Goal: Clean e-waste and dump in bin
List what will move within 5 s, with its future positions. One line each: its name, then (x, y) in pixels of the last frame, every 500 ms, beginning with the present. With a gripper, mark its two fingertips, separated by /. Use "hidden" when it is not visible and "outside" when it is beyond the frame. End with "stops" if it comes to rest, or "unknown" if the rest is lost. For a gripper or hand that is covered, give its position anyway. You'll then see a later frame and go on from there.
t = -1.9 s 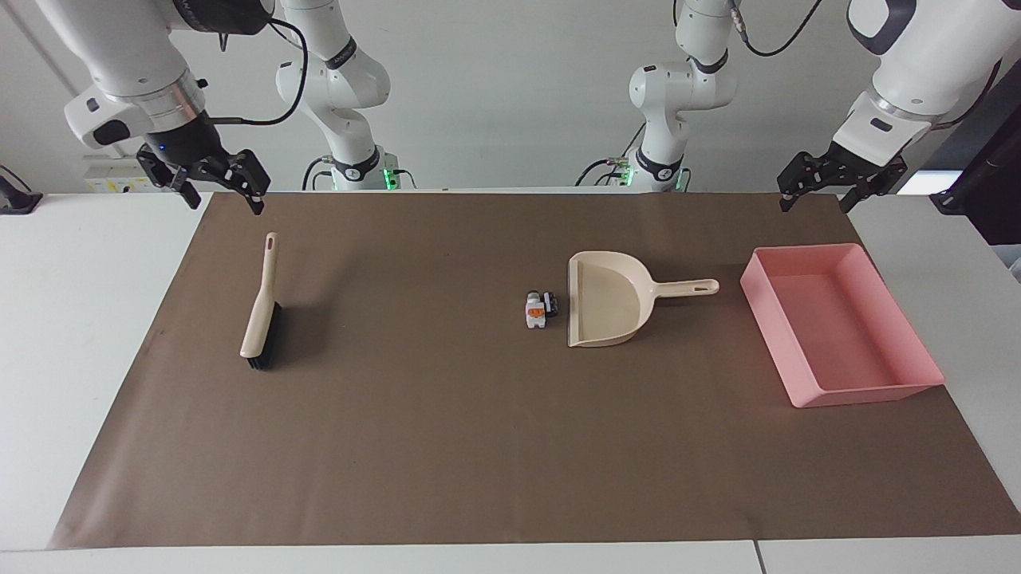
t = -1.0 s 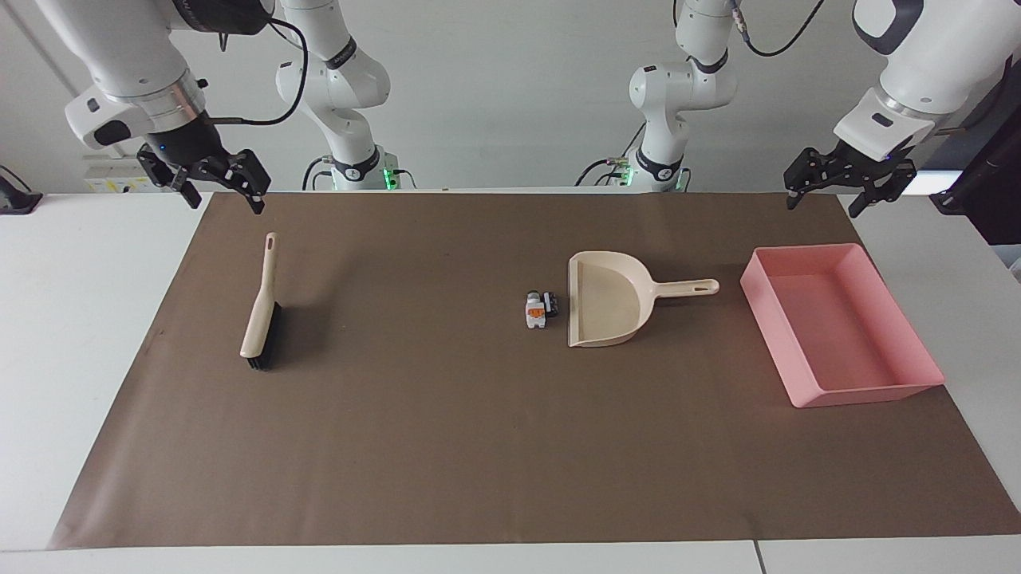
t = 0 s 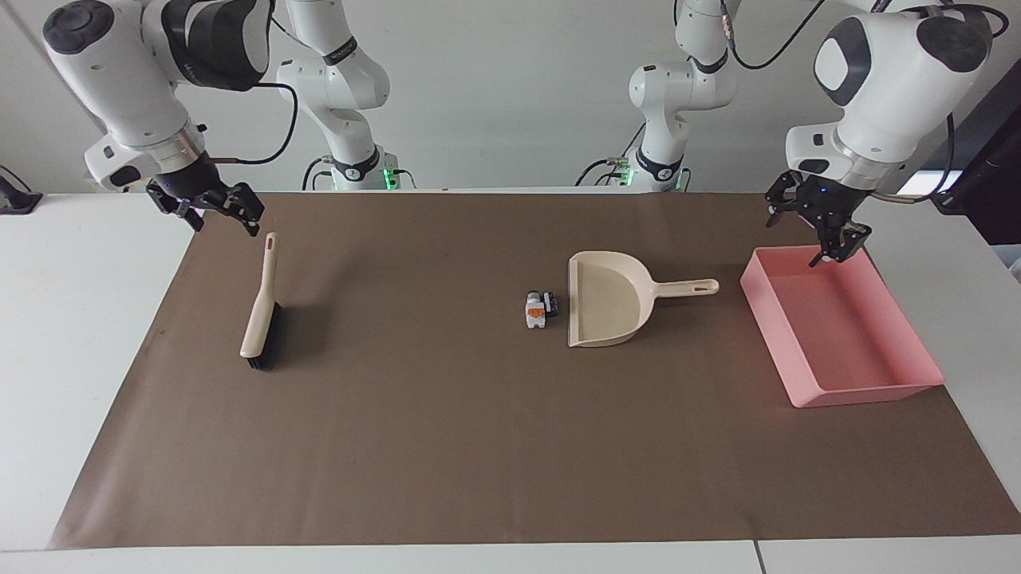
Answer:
beige hand brush: (262, 306) (262, 306) (262, 306) (262, 306) (262, 306) (259, 310) (283, 310) (352, 301) (417, 289) (463, 281) (492, 291)
robot's left gripper: (775, 225)/(815, 261) (715, 247)/(740, 284) (692, 268)/(705, 302) (674, 274)/(684, 305) (670, 274)/(680, 304) (672, 282)/(678, 299) (680, 284)/(684, 296) (690, 278)/(694, 290) (666, 290)/(668, 302) stops
robot's right gripper: (201, 227)/(254, 232) (230, 263)/(275, 265) (245, 274)/(287, 275) (250, 274)/(289, 275) (255, 275)/(287, 277) (269, 280)/(280, 280) (276, 276)/(288, 276) (349, 266)/(362, 265) (409, 254)/(421, 253) (448, 246)/(459, 245) (471, 254)/(483, 254)

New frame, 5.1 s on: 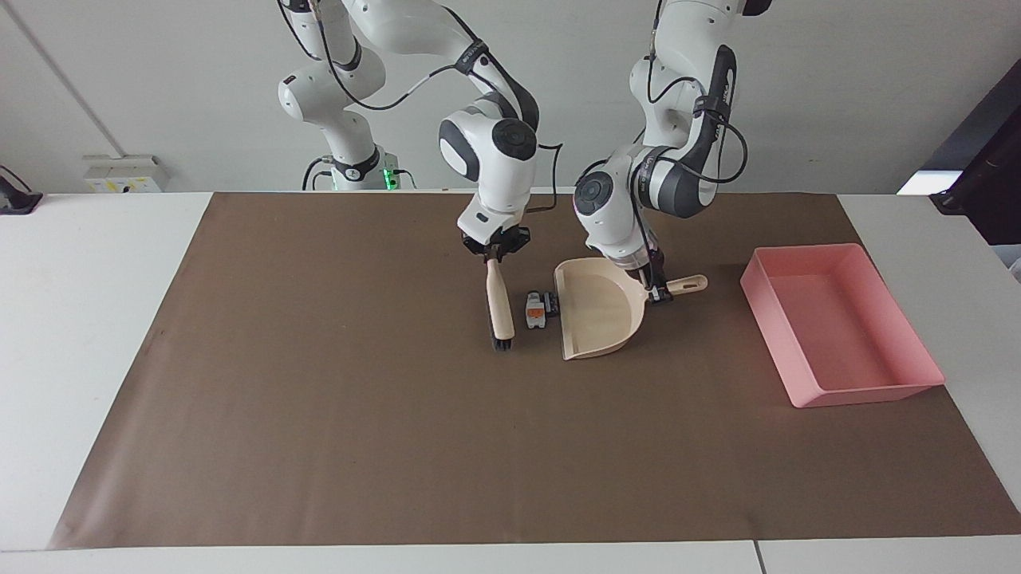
beige hand brush: (499, 295) (529, 287) (573, 283) (572, 267) (492, 257) (355, 287) (260, 313) stops
beige dustpan: (609, 305) (609, 305) (609, 305) (609, 306) (611, 311) (642, 293) (736, 276) (846, 268) (883, 269) (912, 275) (927, 280)
white and orange electrical switch: (534, 311) (545, 304) (587, 294) (594, 294) (595, 298) (628, 279) (717, 260) (824, 254) (860, 255) (887, 262) (869, 279)
small black electronic part: (550, 303) (560, 301) (611, 296) (621, 296) (624, 301) (656, 284) (747, 268) (852, 257) (891, 257) (916, 261) (896, 275)
robot's left gripper: (664, 288)/(667, 300) (664, 287)/(667, 299) (664, 287)/(667, 299) (663, 289)/(666, 301) (666, 296)/(669, 308) (702, 283)/(706, 296) (800, 265)/(806, 279) (907, 249)/(918, 262) (954, 244)/(967, 256) (987, 239)/(1001, 251) (1002, 237)/(1016, 249)
robot's right gripper: (484, 260)/(495, 259) (515, 253)/(526, 252) (561, 247)/(571, 244) (562, 234)/(573, 230) (481, 219)/(493, 218) (358, 240)/(372, 240) (266, 275)/(279, 276) (267, 284)/(279, 284) stops

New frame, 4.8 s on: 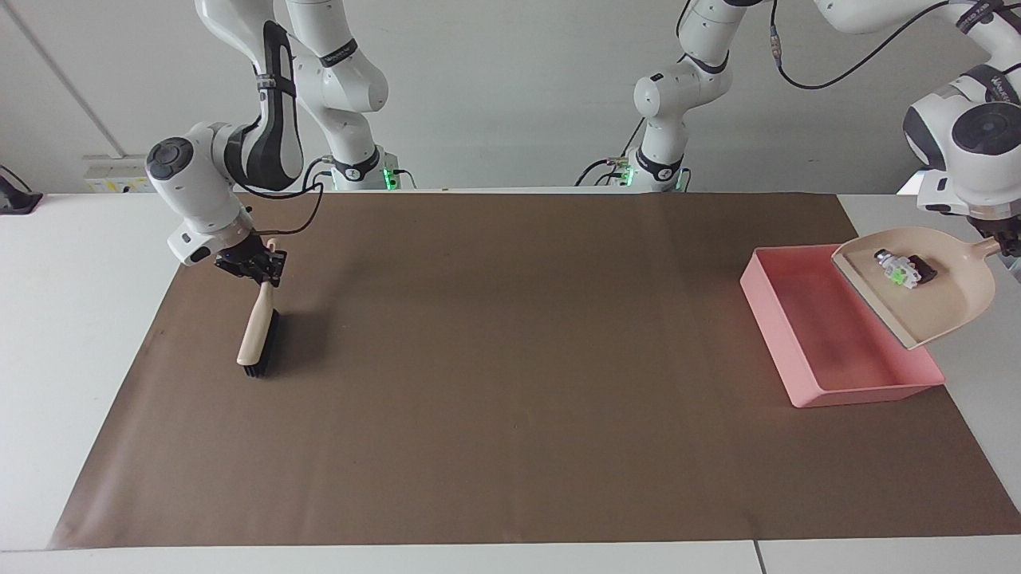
beige dustpan: (924, 281) (930, 279) (938, 269) (954, 257) (946, 250) (832, 268) (706, 289) (654, 299) (643, 303) stops
white and orange electrical switch: (897, 269) (833, 292) (786, 305) (786, 305) (786, 305) hidden (786, 305) stops
small black electronic part: (921, 269) (863, 284) (825, 319) stops
robot's left gripper: (1000, 237)/(1014, 249) (1014, 233)/outside outside outside outside (906, 219)/(918, 232) (757, 263)/(762, 276) (704, 287)/(708, 299) (699, 291)/(702, 303) (700, 270)/(716, 301) (744, 250)/(786, 273)
robot's right gripper: (264, 284)/(276, 284) (263, 285)/(280, 284) (251, 285)/(286, 283) (213, 288)/(263, 286) (195, 264)/(249, 271) (165, 201)/(221, 212) (193, 206)/(247, 214) (201, 202)/(257, 210) (201, 200)/(257, 208) (191, 187)/(249, 196) (195, 192)/(252, 200)

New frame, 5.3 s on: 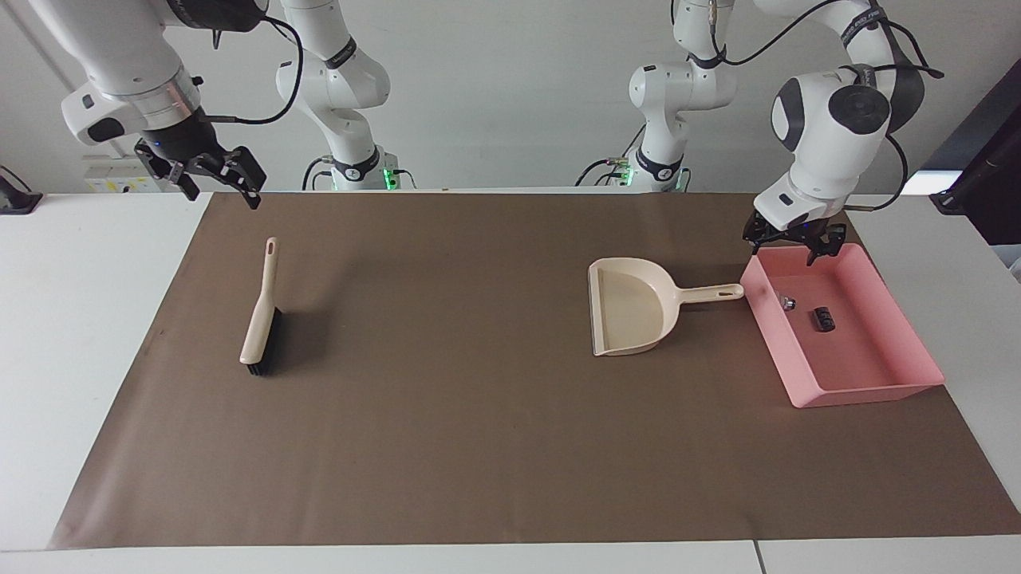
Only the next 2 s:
robot's left gripper: (759, 251)/(810, 259) (796, 215)/(852, 218) (798, 216)/(854, 219) (796, 209)/(851, 212) (795, 209)/(849, 210)

